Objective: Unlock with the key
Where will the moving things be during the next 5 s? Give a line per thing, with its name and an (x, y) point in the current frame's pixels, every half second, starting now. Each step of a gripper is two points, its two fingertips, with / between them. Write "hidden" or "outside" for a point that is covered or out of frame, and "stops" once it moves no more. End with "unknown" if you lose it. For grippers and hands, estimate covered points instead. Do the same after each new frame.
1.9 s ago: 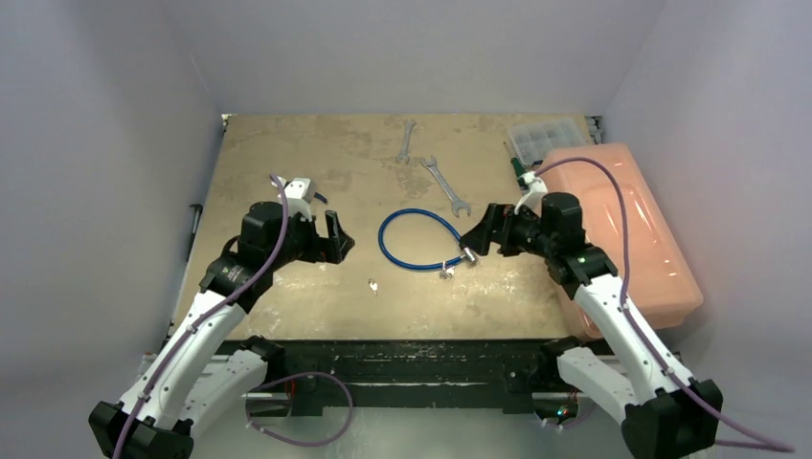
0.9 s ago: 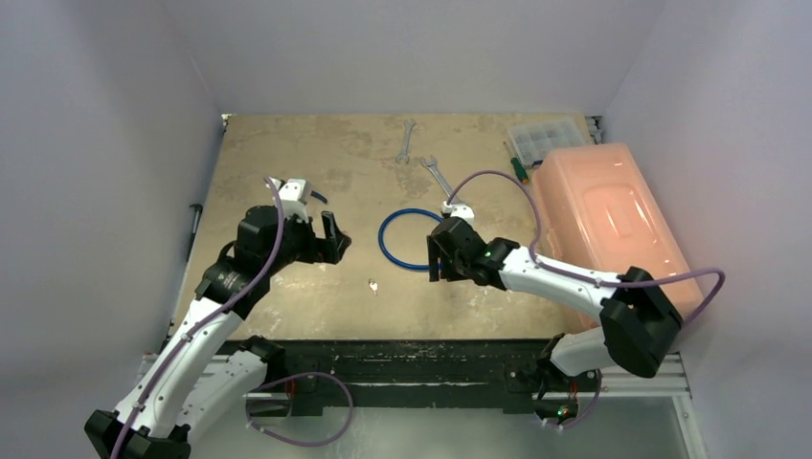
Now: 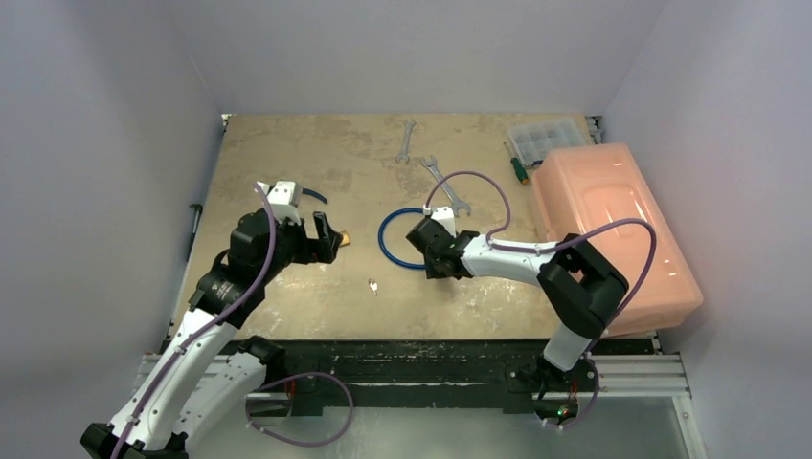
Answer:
bunch of keys on a ring: hidden hidden hidden (420, 273) (408, 288) hidden hidden hidden hidden hidden hidden
robot's left gripper: (306, 232)/(340, 236) (305, 232)/(339, 235) (307, 232)/(341, 236) (334, 242)/(360, 242) (353, 250)/(370, 243) (368, 278)/(381, 271) (374, 283)/(383, 278) (376, 279)/(381, 276) (380, 276)/(380, 276) (376, 275)/(376, 275) (368, 277)/(375, 274)
robot's right gripper: (436, 269)/(448, 267) (440, 264)/(440, 264) (441, 267)/(441, 267) (430, 261)/(430, 261) (403, 287)/(403, 287) (391, 286)/(391, 286) (379, 287)/(379, 287) stops

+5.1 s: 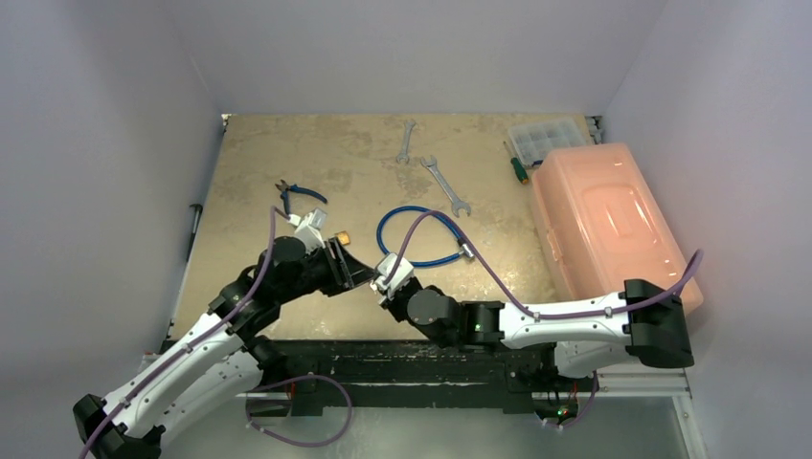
bunch of keys on a ring: hidden hidden hidden (379, 289) (379, 286) (381, 279) (383, 276) (384, 275) (384, 277) (384, 275) (398, 273)
robot's left gripper: (369, 276)/(376, 273) (375, 276)/(378, 275) (381, 276)/(381, 276) (379, 278)/(379, 278) (375, 276)/(375, 276) (373, 260)/(373, 260) (375, 261)/(375, 261) (377, 262)/(377, 262) (377, 262)/(377, 262) (379, 259)/(379, 259) (372, 255)/(388, 263)
robot's right gripper: (378, 282)/(378, 282) (379, 282)/(379, 282) (381, 282)/(381, 282) (377, 287)/(384, 279) (380, 300)/(406, 270) (390, 288)/(408, 265) (384, 288)/(396, 269) (382, 284)/(391, 271) (384, 275)/(389, 268) (386, 275)/(386, 275) (398, 269)/(398, 269)

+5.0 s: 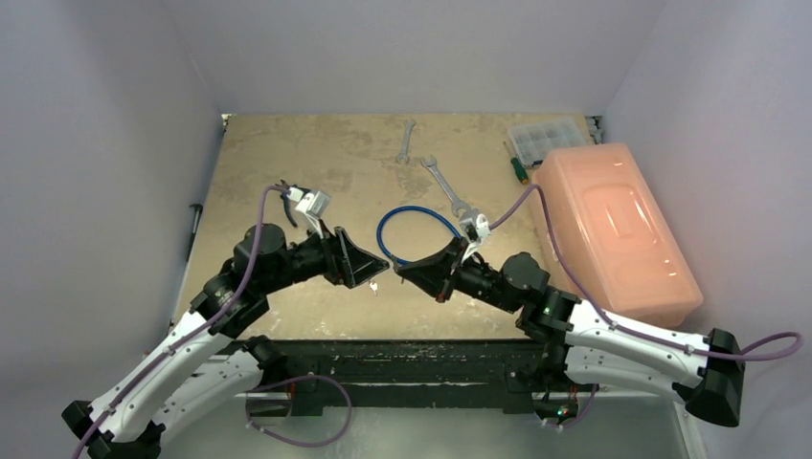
bunch of keys on a ring: (400, 273) (437, 260) (466, 252) (459, 256) (417, 266) (395, 270) (390, 269) (385, 266) stops
robot's left gripper: (371, 255)/(387, 262) (371, 252)/(388, 259) (382, 246)/(402, 246) (402, 224)/(417, 224) (388, 233)/(392, 246) (386, 247)/(388, 255) (388, 253)/(388, 253) (383, 248)/(383, 248) stops
robot's right gripper: (401, 269)/(401, 269) (429, 260)/(429, 260) (479, 243)/(479, 243) (465, 258)/(465, 258) (415, 267)/(415, 267) (399, 266)/(399, 266) (394, 267)/(394, 267) (393, 277)/(400, 249) (381, 272)/(388, 254) (377, 269)/(380, 259) (378, 267)/(381, 259)

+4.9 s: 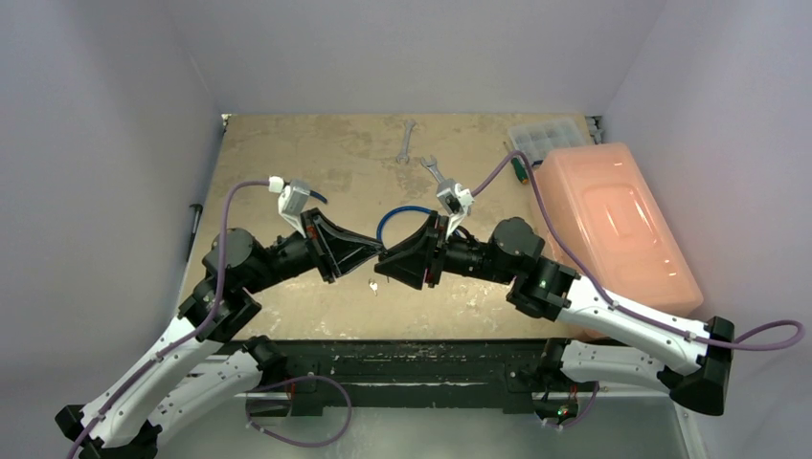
blue cable lock: (422, 237) (422, 237) (422, 237) (422, 237) (422, 237) (422, 237) (423, 234) (417, 231) (392, 243) (376, 250) (377, 245)
bunch of keys on a ring: (383, 264) (382, 265) (393, 267) (430, 268) (474, 268) (498, 266) (503, 265) (493, 269) (462, 281) (433, 291) (421, 290)
robot's left gripper: (382, 244)/(382, 244) (381, 245)/(381, 245) (368, 235)/(385, 250) (373, 236)/(397, 243) (400, 244)/(426, 239) (437, 238)/(463, 233) (460, 241)/(472, 239) (445, 250)/(450, 250) (416, 266)/(421, 265) (410, 264)/(414, 263) (410, 254)/(415, 253)
robot's right gripper: (377, 267)/(380, 259) (381, 265)/(382, 262) (389, 264)/(389, 264) (439, 269)/(439, 269) (488, 265)/(488, 265) (502, 265)/(502, 265) (505, 264)/(505, 264) (500, 265)/(500, 265) (463, 273)/(463, 273) (433, 295)/(433, 295) (421, 287)/(421, 287)

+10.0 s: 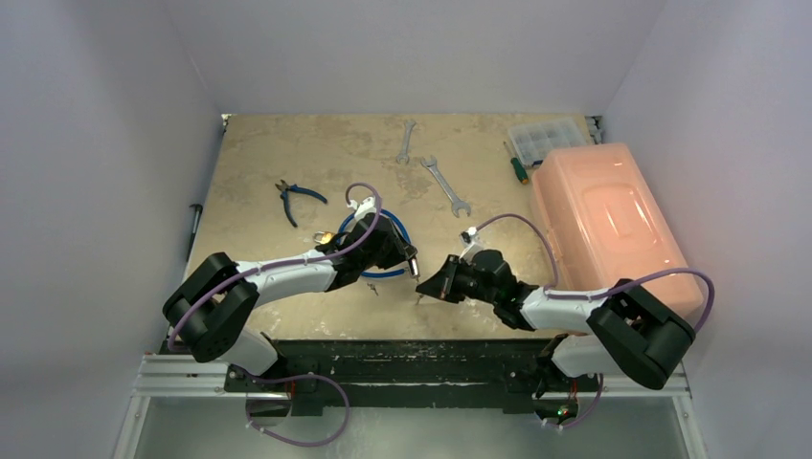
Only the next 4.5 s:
robot's right gripper: (418, 288)/(418, 288) (418, 285)/(418, 285) (419, 281)/(419, 281) (419, 275)/(419, 275) (419, 274)/(422, 274) (418, 277)/(429, 277) (424, 284)/(434, 283) (423, 291)/(429, 290) (423, 291)/(423, 291) (419, 285)/(419, 285)

